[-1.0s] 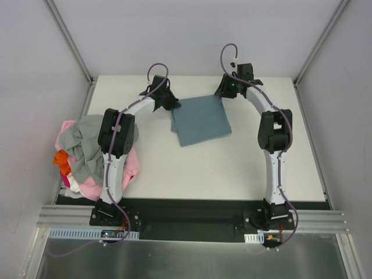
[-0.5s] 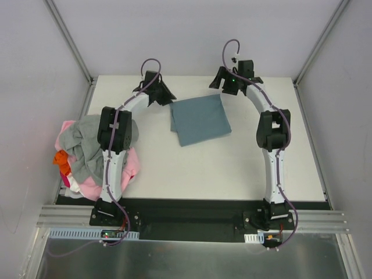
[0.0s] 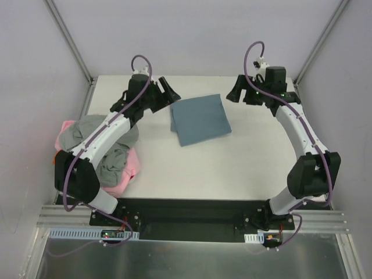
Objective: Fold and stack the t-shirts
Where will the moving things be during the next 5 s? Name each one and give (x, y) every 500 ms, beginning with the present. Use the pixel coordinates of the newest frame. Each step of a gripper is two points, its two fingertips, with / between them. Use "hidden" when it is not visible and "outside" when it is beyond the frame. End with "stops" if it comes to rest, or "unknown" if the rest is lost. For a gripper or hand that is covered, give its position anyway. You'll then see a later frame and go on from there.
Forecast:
folded blue-grey t-shirt: (201, 120) (199, 121) (197, 122) (192, 123) (191, 124) (191, 124) (191, 124) (191, 124) (195, 124) (222, 122) (250, 120)
robot's left gripper: (167, 103)/(179, 97) (178, 141)/(186, 136) (182, 143)/(182, 142) (164, 139)/(165, 139) (151, 117)/(169, 112) (144, 126)/(162, 120) (138, 127)/(155, 118) (132, 127)/(149, 117) (130, 128)/(146, 118) (126, 129)/(143, 119) (126, 126)/(144, 116)
robot's right gripper: (228, 97)/(244, 100) (224, 123)/(237, 127) (220, 127)/(228, 130) (217, 129)/(229, 133) (209, 103)/(223, 111) (218, 106)/(231, 115) (219, 118)/(236, 127) (183, 97)/(201, 102) (178, 116)/(196, 118) (189, 122)/(206, 125) (239, 115)/(256, 120)

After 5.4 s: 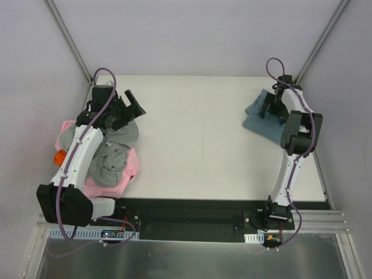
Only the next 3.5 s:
folded blue-grey t-shirt: (272, 118) (274, 132) (272, 133) (269, 131) (267, 129) (269, 129) (270, 131) (271, 132)
robot's left gripper: (128, 122)/(145, 112) (130, 120)/(147, 110) (129, 119)/(146, 110) (125, 126)/(143, 116) (125, 126)/(142, 116) (124, 126)/(142, 117) (121, 132)/(139, 124) (121, 131)/(139, 122)
robot's right gripper: (264, 118)/(281, 123) (266, 134)/(285, 133) (253, 106)/(268, 117) (240, 99)/(250, 111) (237, 88)/(248, 98) (226, 119)/(241, 127) (237, 135)/(254, 140) (236, 96)/(255, 98)

